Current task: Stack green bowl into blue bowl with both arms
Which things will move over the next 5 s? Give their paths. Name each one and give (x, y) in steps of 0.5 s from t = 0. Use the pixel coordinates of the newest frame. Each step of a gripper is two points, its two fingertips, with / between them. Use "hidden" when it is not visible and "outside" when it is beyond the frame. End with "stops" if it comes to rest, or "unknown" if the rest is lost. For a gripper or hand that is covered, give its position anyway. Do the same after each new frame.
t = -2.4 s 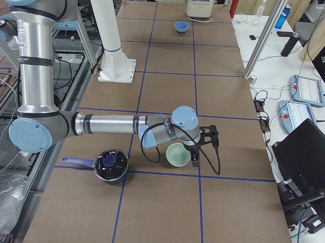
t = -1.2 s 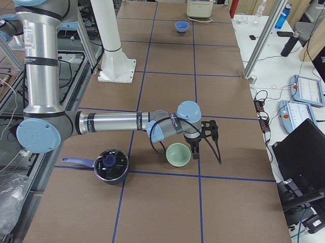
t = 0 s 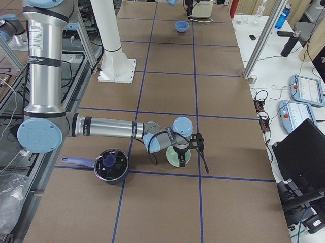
green bowl: (178, 154) (178, 154) (178, 154) (178, 154) (178, 154) (178, 154) (178, 154) (179, 153) (182, 150) (185, 146) (191, 134)
blue bowl: (182, 26) (182, 26) (182, 26) (182, 26) (182, 26) (182, 26) (182, 26) (182, 27) (184, 28) (186, 28) (186, 38)
robot's left gripper: (191, 15)/(189, 19) (191, 18)/(189, 22) (190, 20)/(188, 24) (189, 20)/(186, 25) (186, 20)/(183, 24) (185, 21)/(183, 25) (185, 23)/(183, 26) (184, 24)/(183, 26) (184, 25)/(184, 26) (185, 26)/(184, 27) (191, 32)/(191, 33)
robot's right gripper: (178, 148)/(181, 164) (173, 158)/(175, 173) (172, 159)/(174, 175) (173, 159)/(175, 174) (174, 158)/(176, 173) (176, 158)/(178, 172) (178, 162)/(179, 171) (178, 165)/(179, 170) (178, 167)/(178, 167) (182, 159)/(183, 160) (195, 139)/(195, 140)

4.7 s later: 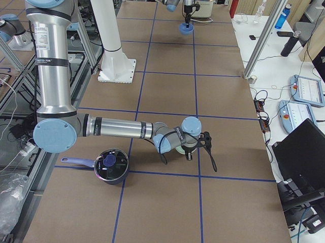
green bowl: (186, 145) (195, 126) (201, 110) (202, 99) (203, 91) (203, 88) (202, 87) (199, 83) (191, 73) (183, 67) (176, 66)
blue bowl: (186, 29) (186, 45) (183, 58) (176, 66) (174, 68) stops
robot's left gripper: (187, 27)/(187, 27) (190, 41)/(190, 41) (182, 57)/(182, 57) (175, 63)/(175, 63) (173, 66)/(173, 66) (173, 66)/(173, 67) (173, 66)/(172, 67) (175, 55)/(174, 60) (187, 33)/(185, 36) (197, 12)/(195, 15) (201, 0)/(199, 4)
robot's right gripper: (187, 152)/(187, 153) (199, 132)/(199, 133) (198, 118)/(198, 119) (200, 106)/(200, 107) (199, 97)/(199, 97) (199, 95)/(199, 95) (199, 94)/(199, 95) (197, 89)/(197, 90) (189, 78)/(189, 78) (180, 70)/(180, 71) (172, 70)/(172, 70)

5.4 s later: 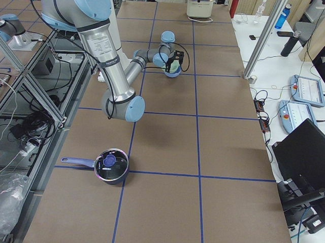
robot's right gripper: (168, 71)/(168, 72) (168, 70)/(168, 70) (170, 72)/(170, 72) (172, 71)/(172, 71) (173, 71)/(173, 71) (174, 71)/(174, 71) (174, 70)/(174, 73) (177, 66)/(177, 75) (191, 68)/(191, 78) (205, 89)/(206, 100) (213, 114)/(216, 128)

